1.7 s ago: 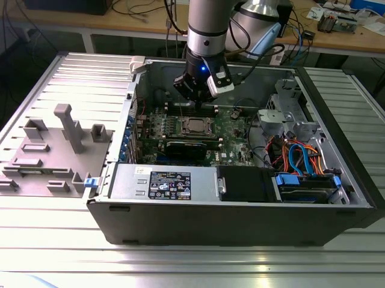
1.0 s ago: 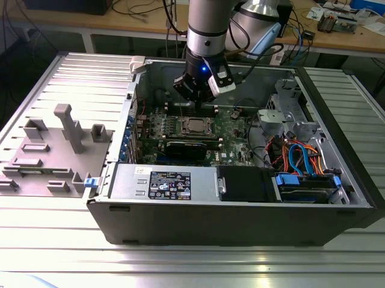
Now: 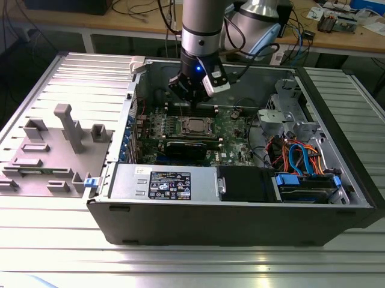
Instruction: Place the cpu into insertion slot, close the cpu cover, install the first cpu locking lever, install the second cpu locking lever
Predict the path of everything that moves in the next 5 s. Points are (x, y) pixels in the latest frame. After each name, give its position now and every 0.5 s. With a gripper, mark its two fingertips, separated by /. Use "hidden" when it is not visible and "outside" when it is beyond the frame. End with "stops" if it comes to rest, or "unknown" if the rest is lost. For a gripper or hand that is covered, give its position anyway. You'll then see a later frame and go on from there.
gripper: (192, 111)/(192, 111) (186, 110)/(186, 110) (180, 110)/(180, 110) (178, 111)/(177, 111) (175, 110)/(175, 110) (174, 108)/(174, 108) (174, 106)/(174, 106) (174, 105)/(174, 105) (174, 103)/(174, 103) stops

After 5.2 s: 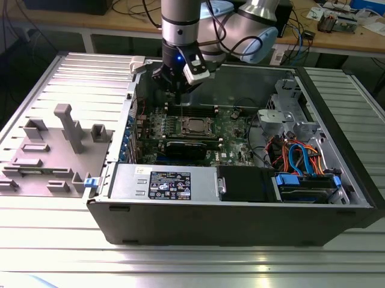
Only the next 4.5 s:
metal CPU locking lever: (182, 106) (187, 109) (192, 111) stops

